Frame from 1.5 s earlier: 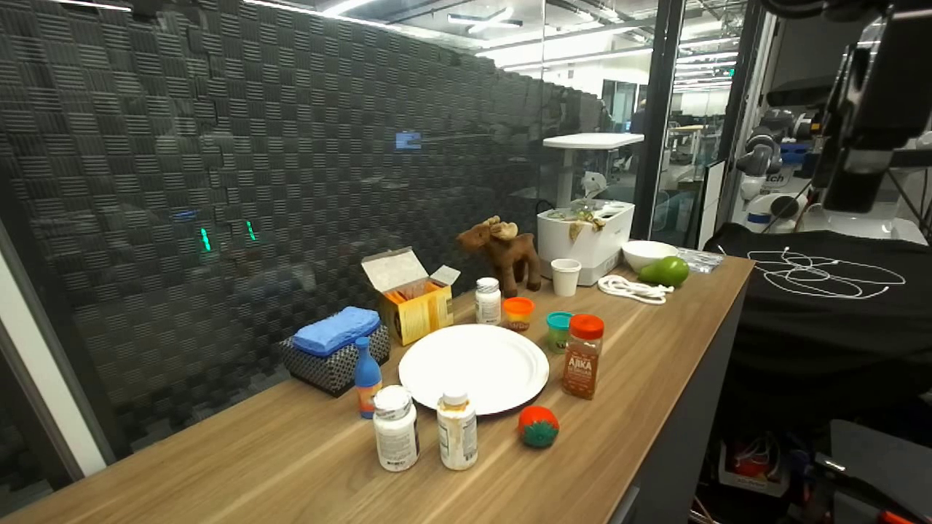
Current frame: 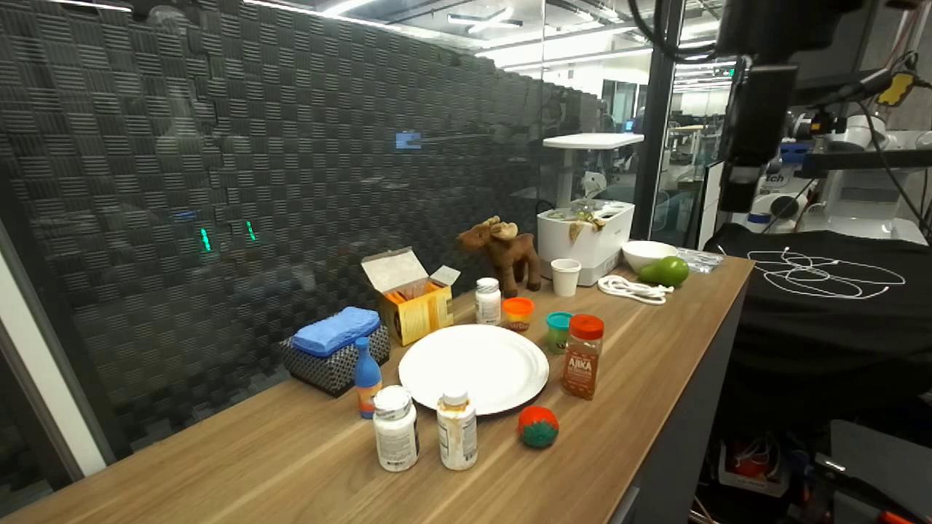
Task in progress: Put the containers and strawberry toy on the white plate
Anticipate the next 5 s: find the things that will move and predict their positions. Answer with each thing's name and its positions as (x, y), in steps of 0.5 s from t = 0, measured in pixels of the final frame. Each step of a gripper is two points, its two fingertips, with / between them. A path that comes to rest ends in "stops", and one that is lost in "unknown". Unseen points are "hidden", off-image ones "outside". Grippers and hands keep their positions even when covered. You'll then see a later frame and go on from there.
small white pill bottle: (488, 301) (488, 301) (488, 301) (488, 301) (488, 301) (488, 301) (485, 301) (473, 290) (447, 255) (442, 313) (455, 323)
gripper: (728, 187)/(730, 210) (613, 243)/(595, 269) (564, 255)/(538, 281) (538, 257)/(510, 280) (520, 283)/(491, 306) (510, 283)/(481, 304) (495, 284)/(479, 295) (488, 272)/(474, 283) (458, 233)/(441, 243) (451, 289)/(433, 298) (477, 292)/(461, 303)

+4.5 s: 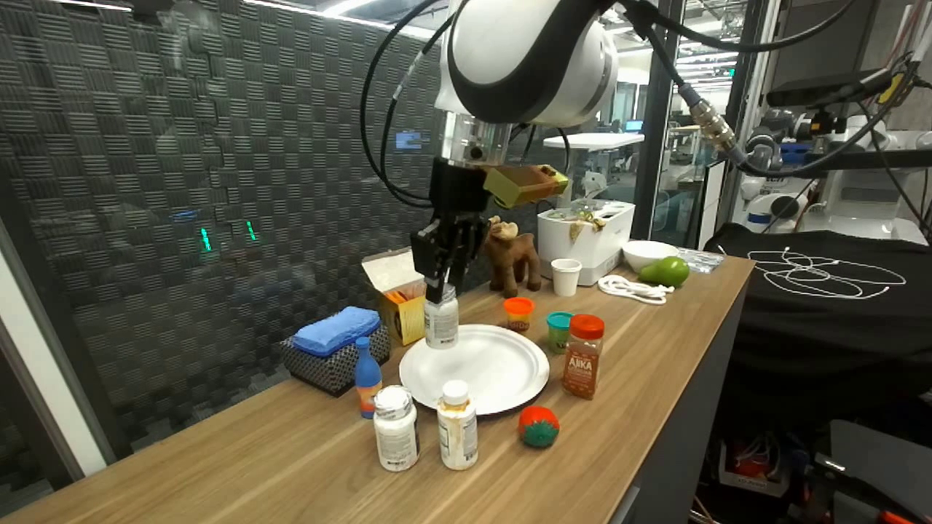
small white pill bottle: (441, 317) (456, 323) (467, 326) (465, 330) (461, 335) stops
gripper: (453, 292)/(435, 301) (478, 291)/(461, 302) (480, 300)/(463, 311) (470, 317)/(453, 329) (470, 283)/(433, 306) (523, 221)/(492, 242) (545, 238)/(522, 260) (546, 241)/(523, 264) (558, 276)/(535, 299) (547, 306)/(525, 329) (536, 301)/(513, 324)

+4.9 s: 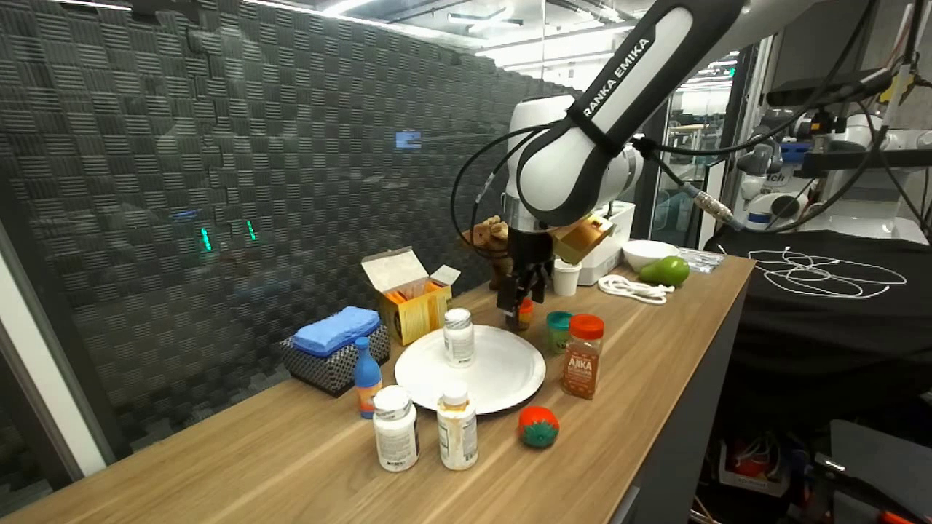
orange Play-Doh tub: (517, 313) (517, 309) (501, 297) (502, 319) (503, 338) (498, 338) (493, 339) stops
gripper: (537, 304)/(514, 327) (530, 304)/(515, 318) (512, 286)/(497, 298) (513, 296)/(497, 309) (512, 321)/(499, 338) (505, 322)/(495, 339) (500, 324)/(491, 342) (499, 320)/(489, 345) (504, 290)/(481, 317) (563, 285)/(525, 302) (602, 299)/(555, 311)

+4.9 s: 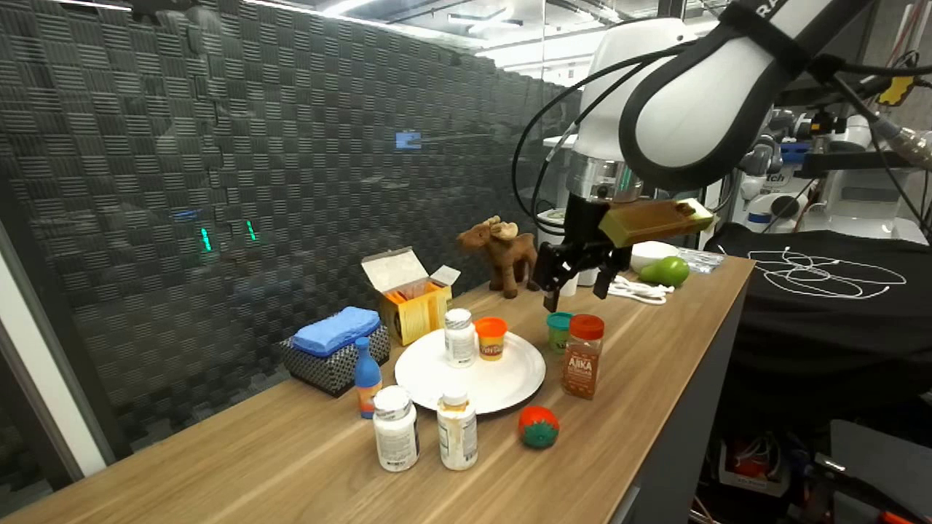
green Play-Doh tub with teal lid: (559, 330) (559, 330) (559, 330) (554, 322) (547, 311) (525, 322) (515, 345) (517, 358) (513, 352) stops
gripper: (597, 297)/(552, 311) (602, 307)/(555, 319) (585, 321)/(538, 331) (580, 318)/(555, 324) (570, 302)/(544, 308) (535, 309)/(508, 318) (525, 331)/(499, 343) (522, 340)/(497, 354) (518, 335)/(494, 348) (517, 332)/(489, 347) (519, 304)/(477, 325)

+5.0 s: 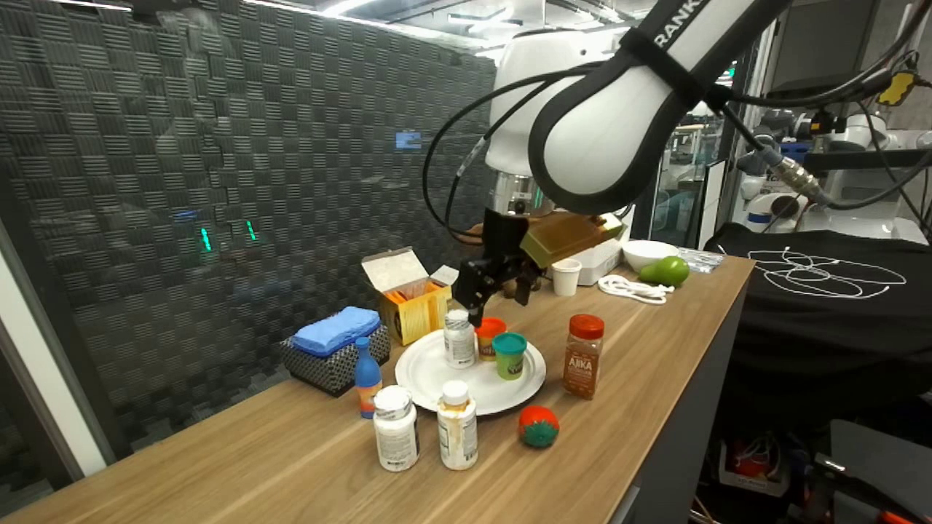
white bottle with yellow label: (457, 426) (457, 426) (457, 426) (457, 426) (461, 418) (452, 387) (448, 356) (445, 351) (437, 350) (431, 343) (432, 342)
gripper: (519, 304)/(477, 325) (494, 298)/(445, 320) (476, 359)/(430, 398) (482, 375)/(446, 411) (472, 385)/(459, 400) (465, 362)/(452, 376) (458, 320)/(444, 330) (458, 329)/(444, 339) (447, 329)/(433, 337) (443, 324)/(429, 332) (446, 315)/(416, 336)

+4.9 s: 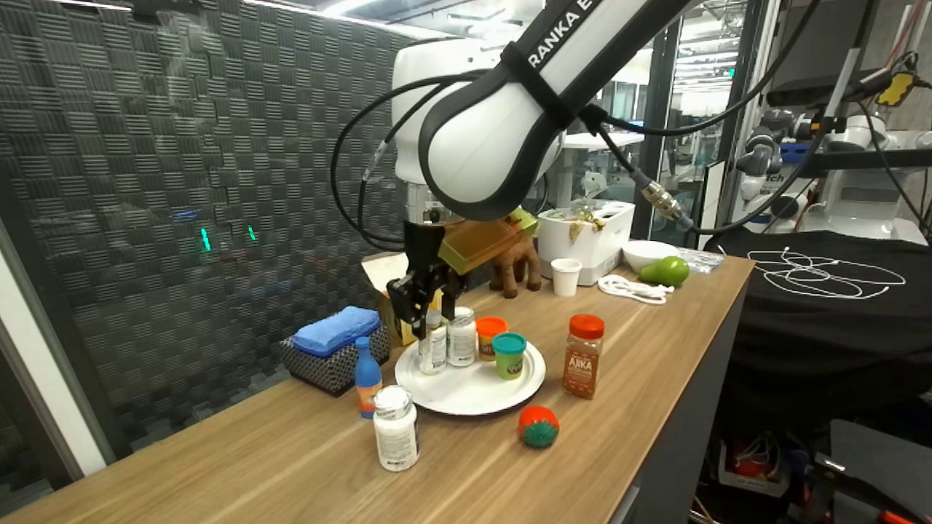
wide white pill bottle: (396, 429) (396, 429) (396, 429) (396, 429) (398, 428) (400, 426) (400, 424) (396, 397) (406, 374) (431, 372) (455, 370)
gripper: (446, 318)/(420, 336) (423, 296)/(377, 327) (402, 317)/(346, 355) (433, 344)/(375, 385) (435, 374)/(371, 410) (424, 390)/(388, 411) (421, 393)/(390, 411) (413, 369)/(382, 385) (432, 335)/(403, 348) (470, 331)/(444, 343) (477, 343)/(453, 357)

